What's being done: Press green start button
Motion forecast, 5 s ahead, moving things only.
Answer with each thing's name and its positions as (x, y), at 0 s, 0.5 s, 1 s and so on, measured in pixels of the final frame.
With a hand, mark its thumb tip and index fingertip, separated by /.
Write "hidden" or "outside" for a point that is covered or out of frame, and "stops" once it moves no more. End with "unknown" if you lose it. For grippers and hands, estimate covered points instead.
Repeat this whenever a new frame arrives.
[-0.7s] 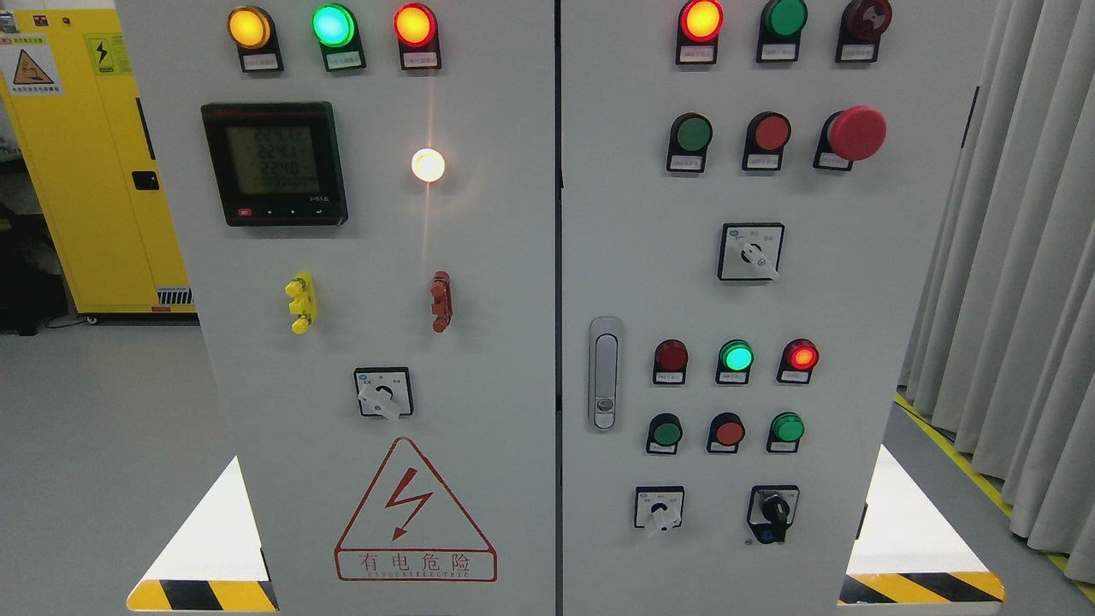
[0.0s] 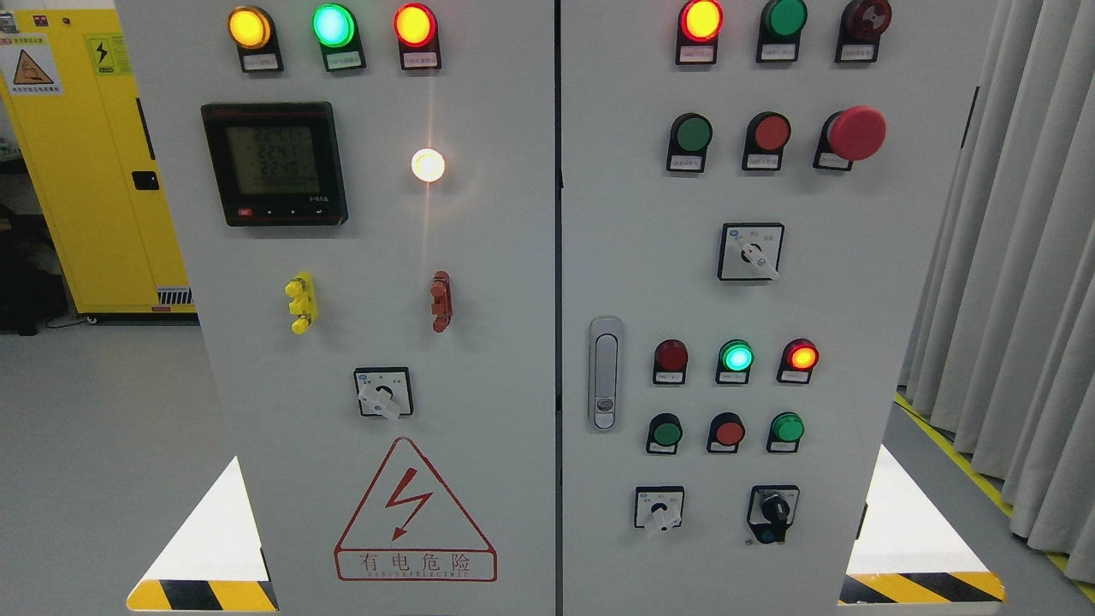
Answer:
right robot hand: outside outside outside outside outside outside (715, 614)/(695, 563) (714, 609)/(698, 507) (699, 580)/(682, 464) (684, 567)/(667, 452) (677, 559)/(662, 447)

